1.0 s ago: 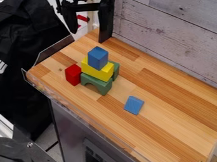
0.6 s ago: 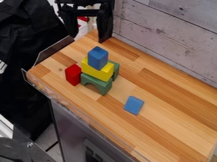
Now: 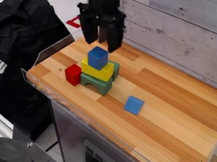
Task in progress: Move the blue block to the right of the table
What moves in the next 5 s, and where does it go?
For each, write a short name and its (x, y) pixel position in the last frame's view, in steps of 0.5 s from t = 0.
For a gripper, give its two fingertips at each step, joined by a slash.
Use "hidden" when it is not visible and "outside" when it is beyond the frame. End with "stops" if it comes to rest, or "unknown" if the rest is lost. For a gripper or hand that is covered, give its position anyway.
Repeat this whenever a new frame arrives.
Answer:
blue cube: (98, 58) (98, 58) (98, 58) (97, 52) (116, 60) (137, 74) (150, 90) (160, 96) (163, 101) (162, 107) (157, 104)
blue triangular block: (134, 105) (134, 105) (134, 105) (134, 105) (134, 105) (134, 105) (134, 105) (134, 105) (134, 105) (132, 105) (124, 103)
black robot gripper: (90, 43)/(111, 52) (82, 52)/(104, 62) (84, 59)/(103, 67) (84, 55)/(102, 63) (103, 62)/(120, 72) (124, 75)/(141, 87) (137, 90)/(152, 103) (147, 95)/(162, 109) (150, 102)/(166, 115) (148, 108)/(166, 120) (138, 102)/(162, 116)

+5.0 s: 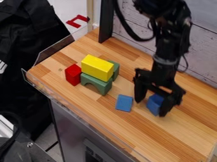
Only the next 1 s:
black robot gripper: (138, 102)/(162, 116) (139, 67)/(167, 81) (129, 46)/(156, 59)

